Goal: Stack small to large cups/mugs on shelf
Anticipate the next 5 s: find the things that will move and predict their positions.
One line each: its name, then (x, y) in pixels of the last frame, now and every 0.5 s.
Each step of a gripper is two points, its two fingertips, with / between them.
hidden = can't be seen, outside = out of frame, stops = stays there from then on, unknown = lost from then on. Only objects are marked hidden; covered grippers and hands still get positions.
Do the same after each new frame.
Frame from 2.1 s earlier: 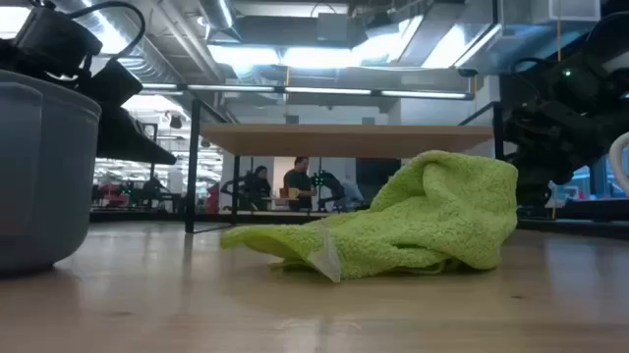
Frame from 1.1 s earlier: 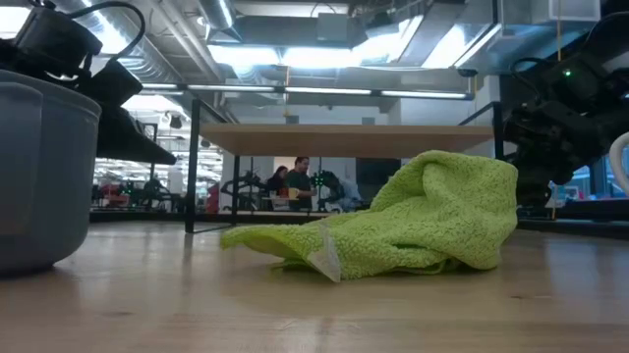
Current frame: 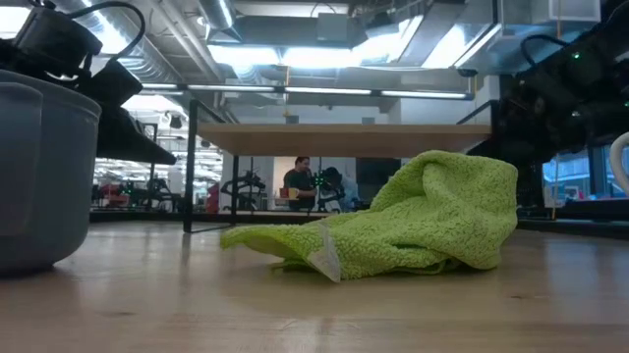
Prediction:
robot's right gripper: (468, 149)/(467, 157) (480, 155)/(483, 161) (580, 95)/(585, 99) outside outside outside outside (574, 24)/(570, 34) outside outside outside

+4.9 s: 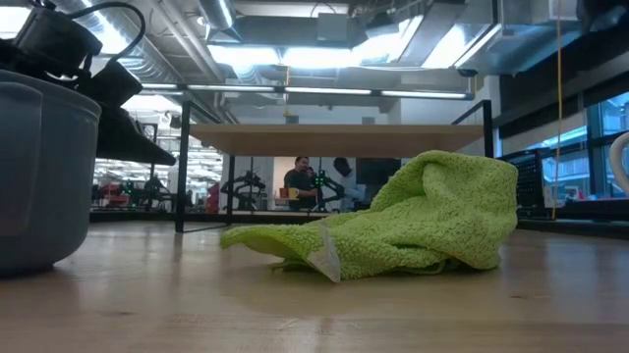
teal mug with white handle: (623, 165) (623, 165) (623, 165) (621, 167) (604, 122) (587, 77) (548, 43) (419, 53) (397, 76) (402, 76) (414, 87)
robot's right gripper: outside outside outside outside outside outside outside/(511, 4) (429, 43)/(430, 45) (413, 65)/(415, 67) stops

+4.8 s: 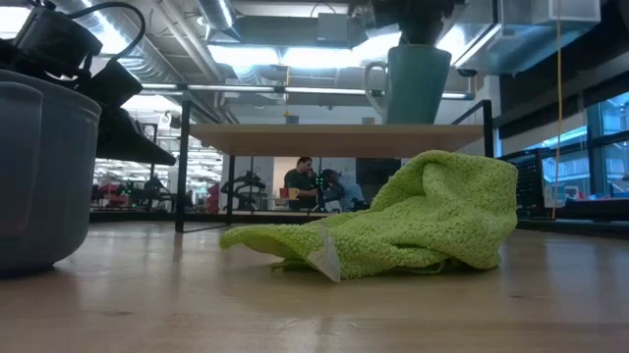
teal mug with white handle: (413, 86) (415, 88) (413, 90) (403, 92) stops
robot's right gripper: (415, 69)/(415, 71) (414, 67)/(413, 69) (408, 79)/(406, 80) (390, 81)/(385, 81) (389, 79)/(382, 78) (379, 49)/(378, 52) (349, 62)/(350, 62) (373, 81)/(374, 81) (367, 78)/(368, 78) (368, 77)/(369, 77) (309, 36)/(314, 44)

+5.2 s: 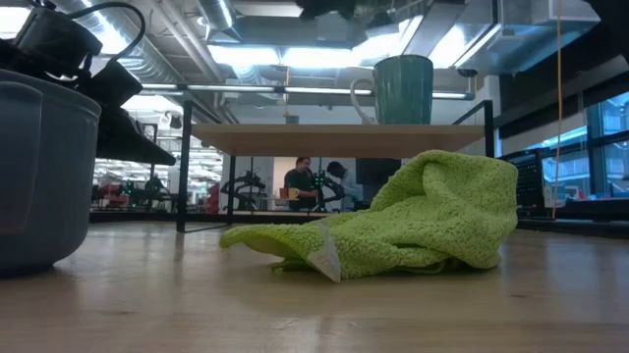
robot's left gripper: (173, 163)/(173, 162) (173, 162)/(173, 162) (178, 153)/(178, 152) (183, 142)/(183, 141) stops
robot's right gripper: outside/(303, 10) outside outside outside outside outside/(325, 7) outside/(326, 7) (317, 2)/(328, 11) (317, 1)/(328, 11) outside outside

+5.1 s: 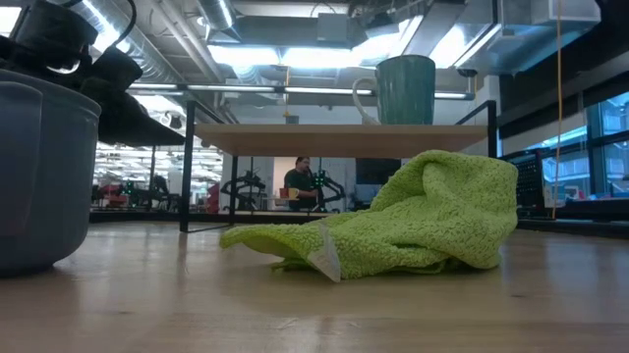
robot's left gripper: (183, 142)/(183, 142) (183, 142)/(183, 141) (193, 96)/(192, 95) (172, 105)/(172, 105) (53, 61)/(53, 61) outside outside outside outside outside outside

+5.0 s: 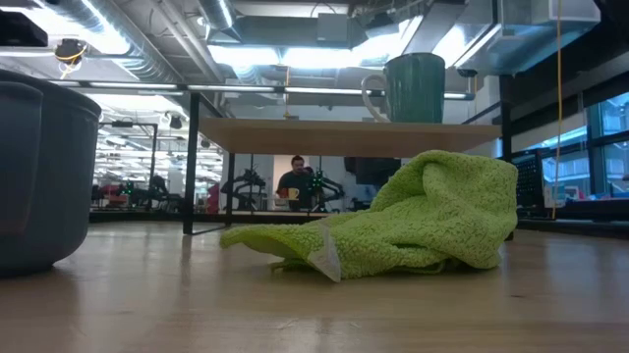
black enamel mug: hidden hidden hidden hidden (144, 12) (198, 28) (288, 55) (316, 75) (329, 93) (331, 90) (335, 88)
robot's left gripper: outside outside outside outside (23, 19)/(22, 17) (226, 21)/(227, 20) (287, 40)/(287, 39) (303, 76)/(303, 75) (313, 83)/(314, 82) stops

